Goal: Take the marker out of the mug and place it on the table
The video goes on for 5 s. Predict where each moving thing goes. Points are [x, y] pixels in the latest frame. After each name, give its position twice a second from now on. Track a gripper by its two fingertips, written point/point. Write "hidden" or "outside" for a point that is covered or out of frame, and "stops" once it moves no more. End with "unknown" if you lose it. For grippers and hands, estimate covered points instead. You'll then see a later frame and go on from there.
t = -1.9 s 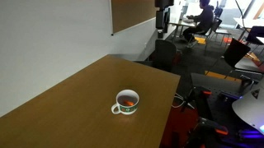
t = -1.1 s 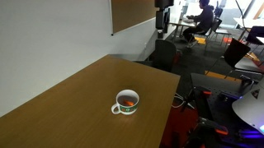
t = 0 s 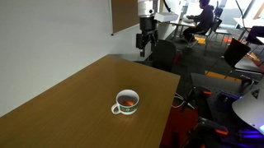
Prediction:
gripper: [152, 52]/[142, 57] [150, 54]/[141, 59] [147, 58]/[137, 63] [145, 72]/[133, 76] [143, 79]/[131, 83] [142, 84]/[130, 89] [137, 88]/[125, 92] [132, 93]/[125, 97] [131, 96]/[123, 100] [132, 99]/[125, 103] [133, 102]/[128, 105]

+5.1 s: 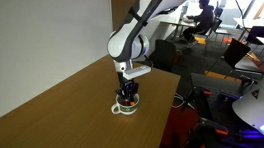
orange marker: [128, 103] [128, 103] [125, 102] [122, 99] [121, 96] [116, 95] [108, 96] [100, 103] [96, 112] [91, 120] [88, 126]
gripper: [133, 103]/[129, 105] [132, 103]/[129, 104] [129, 102]/[126, 103] [128, 98]/[125, 100] [127, 95]/[125, 98] [121, 94]/[120, 97] [115, 94]/[114, 97] [105, 102]/[104, 106] [96, 107]/[94, 111] [92, 116]/[90, 120] [90, 120]/[85, 129]

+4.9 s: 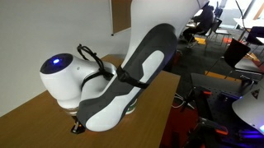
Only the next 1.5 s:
gripper: [91, 120]/[88, 127] [87, 121]/[75, 141] [85, 117]/[63, 141] [88, 101]/[64, 119]

